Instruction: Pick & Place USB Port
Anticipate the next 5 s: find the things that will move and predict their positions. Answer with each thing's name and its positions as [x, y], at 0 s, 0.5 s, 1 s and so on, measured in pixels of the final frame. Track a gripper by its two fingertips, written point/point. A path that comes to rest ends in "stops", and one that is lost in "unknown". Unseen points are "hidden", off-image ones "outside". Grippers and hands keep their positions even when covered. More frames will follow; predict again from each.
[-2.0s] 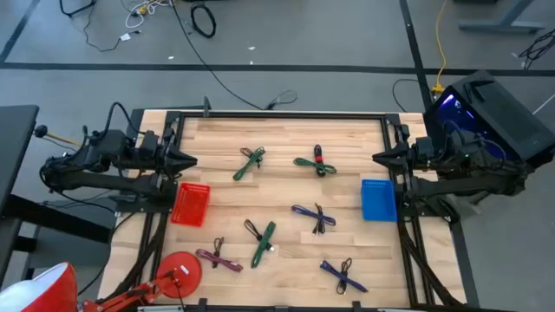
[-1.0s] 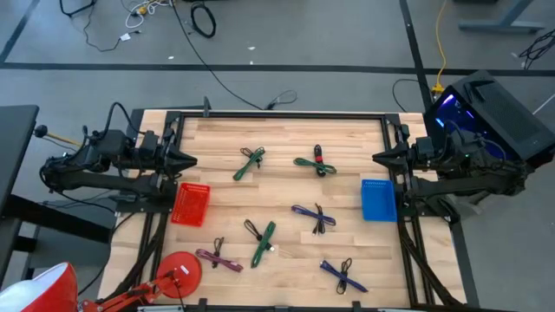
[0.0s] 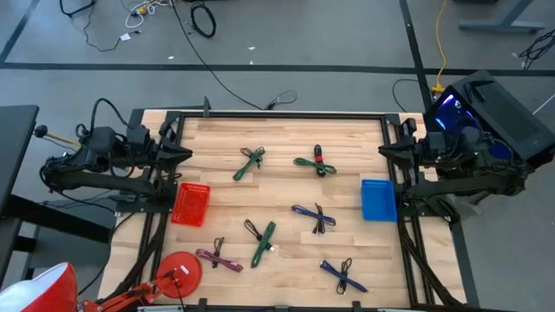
green bundled cable: [249, 164] [249, 164] [249, 164] [249, 164] [249, 163] [249, 163] [251, 164] [261, 162] [280, 156] [286, 163] [292, 170]
robot's left gripper: [195, 151]/[194, 154] [234, 160]/[235, 161] [255, 172]/[255, 173] [264, 165]/[265, 166] [250, 161]/[250, 162] [244, 162]/[248, 168] [249, 169]/[251, 171] [255, 164]/[256, 164] [279, 161]/[279, 162] [283, 168]/[283, 169] [289, 172]/[289, 173]
robot's right gripper: [376, 151]/[376, 148] [354, 129]/[355, 126] [332, 141]/[333, 139] [320, 178]/[320, 176] [308, 188]/[308, 186] [304, 189]/[304, 187] [304, 189]/[304, 187] [305, 186]/[305, 184] [299, 177]/[299, 175] [294, 180]/[293, 169] [289, 173]/[288, 158]

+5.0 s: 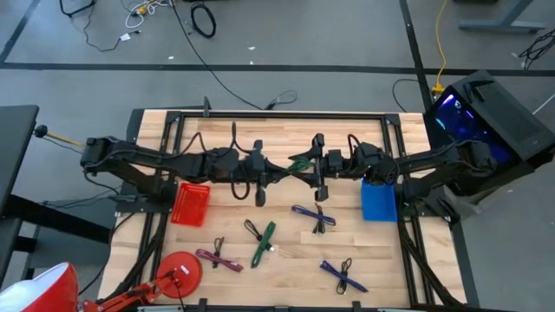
green bundled cable: [292, 170] [304, 165] [322, 168] [343, 177] [364, 185] [372, 191] [370, 194] [368, 197] stops
robot's left gripper: [289, 172]/[289, 173] [292, 167]/[292, 172] [281, 170]/[282, 175] [279, 171]/[280, 176] [278, 172]/[279, 177] [278, 173]/[279, 177] [278, 173]/[279, 178] [278, 173]/[279, 178] [278, 173]/[279, 178] [279, 163]/[280, 167] [280, 162]/[282, 166]
robot's right gripper: [289, 173]/[288, 158] [290, 163]/[290, 161] [331, 170]/[332, 168] [362, 178]/[363, 177] [370, 186]/[370, 185] [369, 188]/[370, 187] [364, 190]/[365, 190] [361, 194]/[365, 191] [363, 184]/[369, 179] [341, 171]/[345, 163] [330, 162]/[334, 156]

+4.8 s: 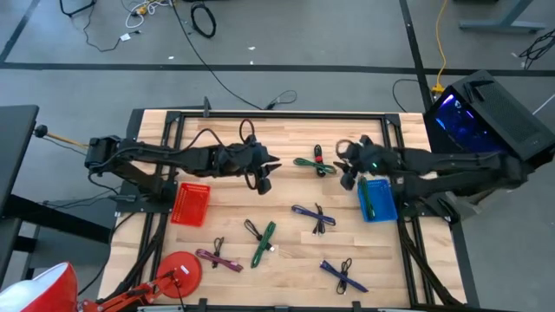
green bundled cable: [315, 166] [315, 166] [315, 166] [314, 166] [313, 166] [313, 165] [316, 164] [332, 159] [347, 154] [347, 170] [350, 176]
robot's right gripper: [334, 162]/[337, 156] [325, 167]/[328, 161] [325, 166]/[329, 157] [329, 170]/[333, 161] [329, 167]/[332, 159] [327, 169]/[330, 161] [329, 166]/[329, 166] [335, 157]/[335, 157] [363, 161]/[363, 161] [363, 180]/[363, 180] [367, 189]/[367, 189]

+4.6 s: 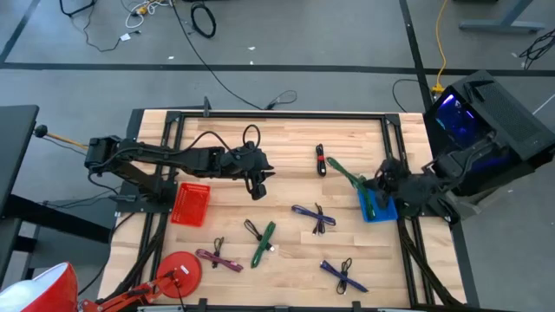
green bundled cable: [346, 174] [351, 176] [358, 182] [364, 187] [370, 193] stops
robot's right gripper: [363, 184]/[363, 184] [368, 189]/[368, 189] [377, 192]/[377, 192] [380, 202]/[380, 202] [386, 204]/[386, 204] [384, 207]/[384, 207] [383, 208]/[383, 208] [379, 207]/[385, 203] [360, 186]/[364, 180] [338, 174]/[341, 166] [317, 161]/[318, 154]

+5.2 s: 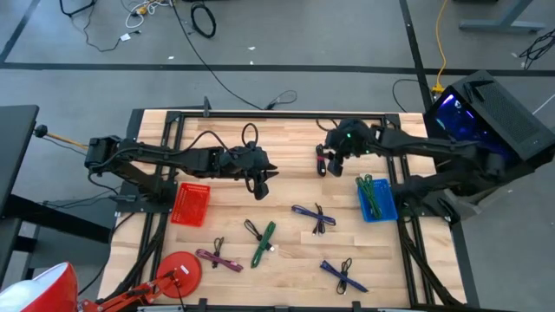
black cable with red strap: [321, 160] [321, 160] [321, 160] [320, 159] [319, 158] [300, 145] [305, 150] [301, 151] [299, 153] [276, 162] [231, 176]
robot's left gripper: [277, 168]/[279, 173] [277, 169]/[279, 173] [277, 169]/[279, 173] [278, 170]/[279, 174] [278, 170]/[279, 174] [284, 163]/[285, 167] [293, 146]/[294, 151] [295, 150]/[296, 155] [296, 152]/[296, 153] [282, 150]/[282, 151] [228, 175]/[229, 176]
robot's right gripper: [321, 156]/[323, 149] [319, 161]/[321, 154] [319, 160]/[324, 150] [317, 166]/[323, 157] [318, 161]/[319, 159] [299, 148]/[299, 147] [303, 155]/[303, 153] [296, 156]/[296, 154] [296, 155]/[296, 153] [300, 154]/[302, 139] [307, 142]/[312, 130]

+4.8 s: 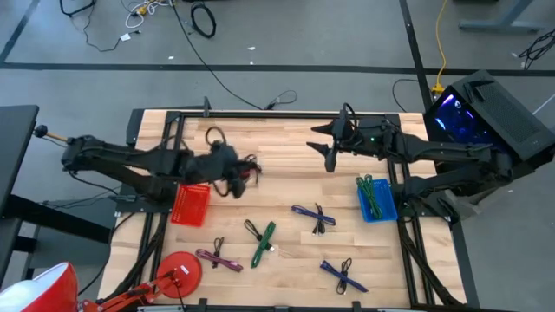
black cable with red strap: [247, 172] [207, 182] [195, 200] [193, 207] stops
robot's left gripper: [251, 165]/[251, 165] [204, 182]/[204, 182] [190, 192]/[191, 193] [191, 198]/[193, 199] [198, 185]/[204, 187] [239, 167]/[241, 174] [249, 163]/[248, 169] [255, 161]/[253, 167] [254, 164]/[252, 169] [255, 163]/[253, 169] [254, 163]/[254, 164]
robot's right gripper: [307, 143]/[311, 130] [308, 142]/[312, 130] [307, 145]/[311, 133] [307, 145]/[311, 133] [307, 145]/[311, 134] [304, 161]/[306, 148] [304, 172]/[304, 159] [303, 174]/[303, 161] [300, 176]/[300, 163] stops

